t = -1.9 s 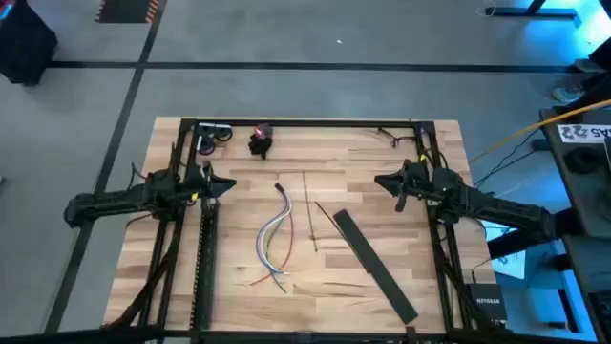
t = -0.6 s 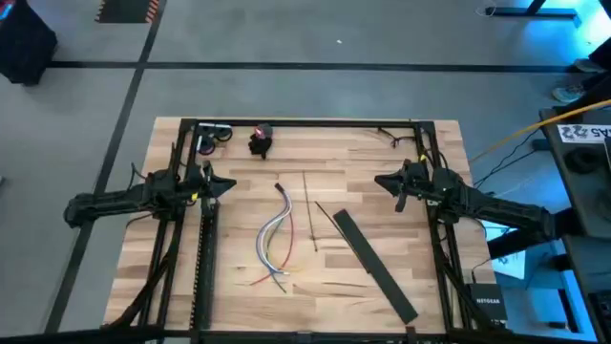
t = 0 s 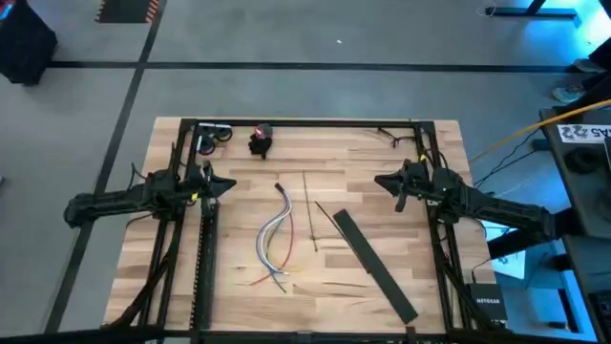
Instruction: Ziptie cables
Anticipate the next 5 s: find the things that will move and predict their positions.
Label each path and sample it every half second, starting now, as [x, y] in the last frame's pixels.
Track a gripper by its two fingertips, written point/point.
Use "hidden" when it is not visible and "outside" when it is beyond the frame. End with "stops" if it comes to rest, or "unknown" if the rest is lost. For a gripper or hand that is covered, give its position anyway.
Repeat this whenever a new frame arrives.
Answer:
black zip tie: [309, 211] [309, 211] [309, 211] [309, 211] [309, 211] [309, 211] [309, 211] [309, 211] [305, 208] [303, 194] [312, 167]
left gripper: [237, 183]/[237, 181] [233, 178]/[233, 177] [230, 174]/[230, 173] [236, 166]/[236, 164] [283, 163]/[284, 158] [311, 166]/[312, 159] [310, 178]/[310, 171] [309, 190]/[308, 183] [307, 196]/[306, 190] [311, 183]/[311, 180] [322, 152]/[323, 149]
right gripper: [374, 178]/[374, 180] [374, 178]/[374, 180] [374, 178]/[374, 180] [374, 178]/[374, 180] [374, 178]/[374, 180] [373, 179]/[373, 181] [371, 182]/[371, 184] [369, 185]/[369, 187] [368, 186]/[368, 189] [370, 179]/[370, 182] [367, 156]/[366, 160]

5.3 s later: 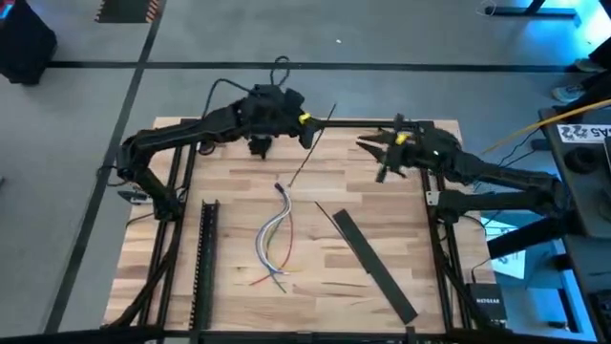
black zip tie: [314, 145] [318, 140] [316, 140] [314, 140] [312, 140] [310, 145] [307, 136] [311, 140] [313, 139] [316, 130] [321, 131]
left gripper: [325, 125]/[326, 123] [327, 117]/[327, 115] [326, 118]/[326, 115] [324, 118]/[324, 116] [322, 119]/[323, 117] [322, 121]/[323, 118] [319, 109]/[319, 107] [323, 115]/[323, 113] [325, 114]/[325, 111] [323, 109]/[323, 107] [322, 115]/[322, 113]
right gripper: [358, 137]/[356, 142] [320, 145]/[321, 154] [315, 147]/[316, 154] [310, 150]/[311, 154] [305, 152]/[305, 155] [302, 153]/[302, 155] [305, 144]/[306, 147] [297, 156]/[297, 159] [294, 162]/[294, 166] [305, 148]/[305, 151] [318, 141]/[318, 144]

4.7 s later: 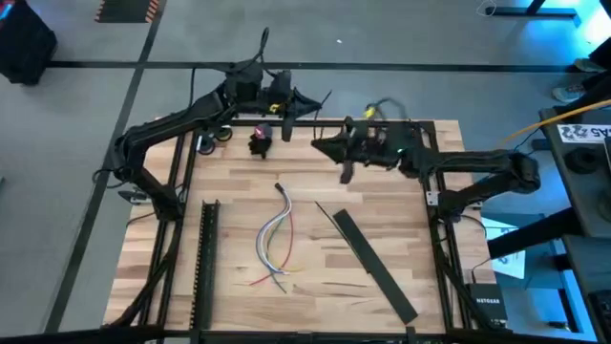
black zip tie: [318, 126] [323, 135] [325, 140] stops
left gripper: [322, 107]/[322, 105] [323, 120]/[323, 118] stops
right gripper: [311, 141]/[311, 144] [323, 141]/[323, 144] [323, 151]/[323, 154] stops

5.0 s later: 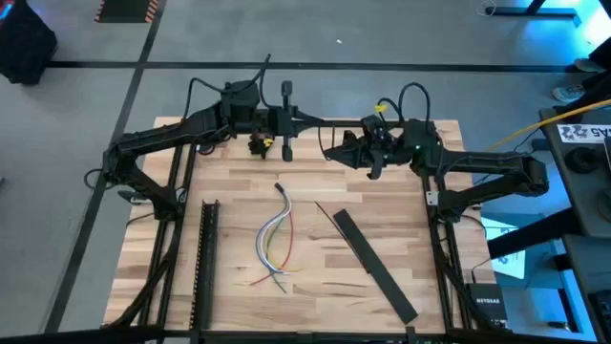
black zip tie: [325, 140] [324, 145] [327, 143] [328, 142] [328, 144] [329, 147] [331, 147] stops
right gripper: [323, 151]/[323, 154] [321, 156]/[321, 159] [325, 156]/[325, 159] [326, 156]/[326, 159] [326, 157]/[326, 160] [326, 161]/[326, 164] [329, 163]/[330, 166] [340, 162]/[340, 165] [336, 166]/[337, 169] stops

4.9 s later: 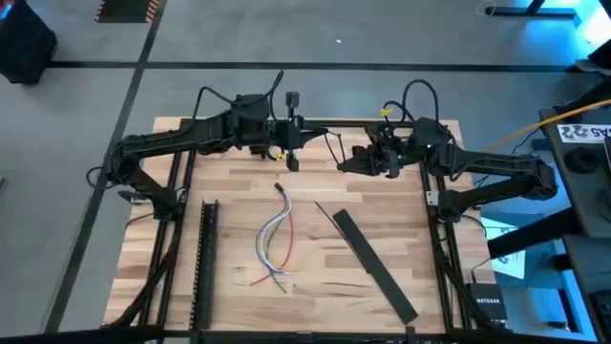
black zip tie: [335, 148] [336, 153] [337, 157] [339, 158] [337, 161] [336, 165] [335, 163] [335, 169] [336, 172] [335, 172] [336, 177]
left gripper: [328, 132]/[328, 129] [332, 137]/[332, 135] [336, 143]/[336, 140] [338, 141]/[338, 138] [338, 145]/[338, 142] [336, 147]/[336, 144] [333, 146]/[333, 143] [334, 154]/[334, 152] [333, 160]/[333, 157] [332, 159]/[332, 156] [334, 170]/[334, 167]
right gripper: [336, 166]/[337, 169] [335, 168]/[336, 171] [335, 171]/[336, 174] [334, 173]/[335, 176] [333, 177]/[333, 180] stops

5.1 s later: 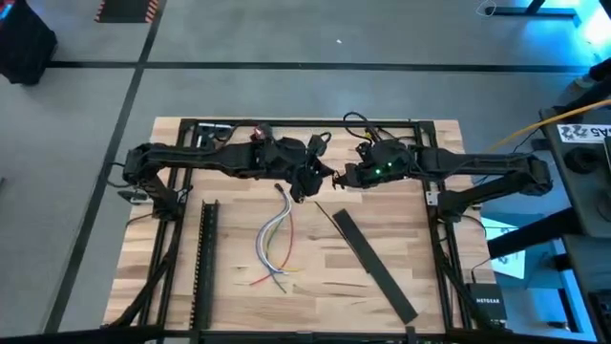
black zip tie: [336, 179] [335, 173] [334, 175] [332, 177] [331, 176] [331, 168] [331, 170] [331, 165] [329, 156] [325, 153] [325, 153]
left gripper: [335, 173]/[335, 170] [333, 164]/[333, 162] [332, 161]/[332, 159] [330, 157]/[330, 155] [328, 152]/[328, 150] [324, 149]/[324, 146] [326, 153]/[326, 151] [325, 151]/[325, 147] [322, 147]/[321, 138] [329, 140]/[328, 127] [331, 134]/[331, 126]
right gripper: [333, 180]/[333, 183] [332, 182]/[333, 184] [338, 176]/[337, 182] [345, 171]/[341, 179] [346, 161]/[342, 172] [334, 149]/[331, 161] [329, 152]/[327, 164] [326, 152]/[324, 161] [322, 150]/[321, 153] [317, 145]/[317, 147] [317, 145]/[317, 148]

